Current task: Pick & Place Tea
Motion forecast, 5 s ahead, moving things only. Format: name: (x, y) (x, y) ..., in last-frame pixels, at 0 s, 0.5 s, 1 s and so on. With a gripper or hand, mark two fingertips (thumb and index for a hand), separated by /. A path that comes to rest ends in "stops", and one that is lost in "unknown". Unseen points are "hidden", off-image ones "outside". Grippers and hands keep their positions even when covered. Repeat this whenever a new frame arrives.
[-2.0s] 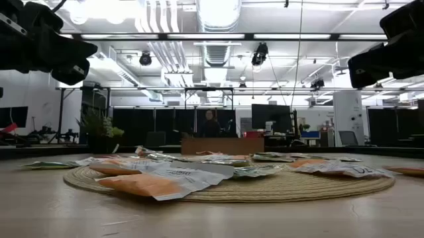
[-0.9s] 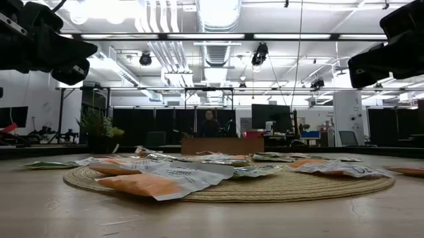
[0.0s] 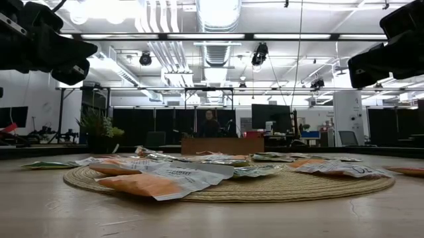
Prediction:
robot's right gripper: (354, 61)/(354, 61) (352, 15)/(351, 16) outside outside outside outside outside outside outside (251, 14)/(251, 14) (258, 37)/(258, 37)

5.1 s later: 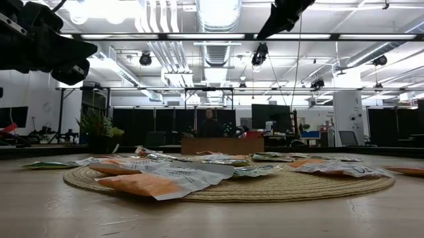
passerby's hand: outside outside outside outside outside (92, 113)/(85, 121) (164, 126)/(158, 131) (221, 129)/(216, 134) (270, 131)/(266, 136) (304, 128)/(301, 133) outside
robot's right gripper: (257, 39)/(257, 39) (251, 55)/(251, 55) (264, 49)/(264, 49) (276, 36)/(276, 36) (307, 40)/(307, 40) (325, 42)/(325, 42) (316, 51)/(316, 52) (312, 52)/(309, 65) (300, 77)/(298, 87) (333, 126)/(323, 130) (322, 144)/(313, 146)

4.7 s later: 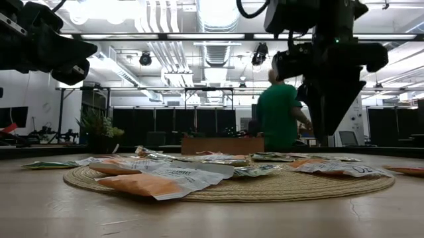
yellow-green tea packet: (319, 161) (319, 161) (320, 161) (320, 161) (317, 159) (294, 137) (254, 99) (246, 95) (246, 102) (244, 110) (243, 118)
robot's right gripper: (327, 136)/(318, 138) (324, 150)/(315, 150) (328, 162)/(317, 161) (327, 166)/(317, 164) (321, 165)/(321, 165) (297, 135)/(297, 135) (254, 95)/(254, 95) (252, 96)/(252, 96) (248, 87)/(248, 87) (248, 101)/(248, 101) (245, 115)/(245, 115)

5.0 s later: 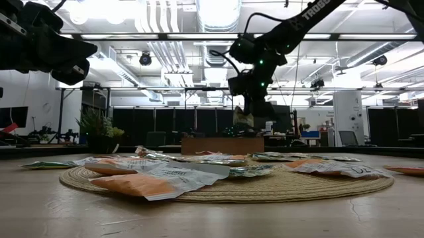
yellow-green tea packet: (243, 118) (244, 121) (245, 124) (246, 127) (246, 128) (247, 129) (247, 130) hidden hidden hidden hidden
robot's right gripper: (245, 115)/(245, 115) (247, 124)/(247, 124) (249, 124)/(249, 124) (248, 126)/(248, 126) (249, 127)/(249, 127) (249, 127)/(249, 127) (249, 127)/(249, 127) (250, 129)/(249, 126) (250, 127)/(249, 124) (237, 116)/(237, 115) (243, 126)/(243, 126)

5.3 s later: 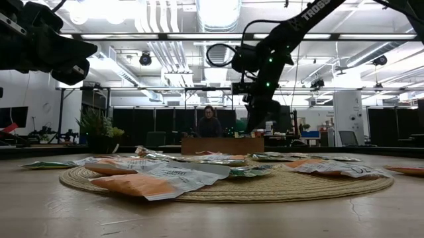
robot's right gripper: (246, 133)/(246, 133) (249, 139)/(249, 139) (254, 142)/(254, 142) (251, 140)/(251, 140) (255, 126)/(255, 126) (265, 122)/(265, 122) (270, 124)/(273, 126) (270, 137)/(285, 141) (266, 150)/(279, 150) (277, 159)/(288, 158) (282, 161)/(283, 161)

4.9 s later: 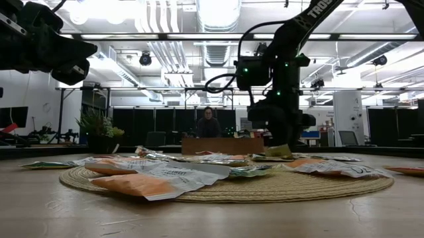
yellow-green tea packet: (278, 151) (269, 143) (248, 112) (242, 116) (244, 120) (247, 126) (248, 129) (248, 132) (246, 136) hidden hidden
robot's right gripper: (282, 162)/(285, 162) (268, 145)/(268, 145) (249, 112)/(249, 112) (233, 111)/(233, 111) (243, 119)/(243, 119) (243, 126)/(243, 126) (245, 128)/(245, 128) (246, 132)/(245, 128) (247, 132)/(246, 126) (248, 110)/(248, 105) (269, 112)/(270, 108)

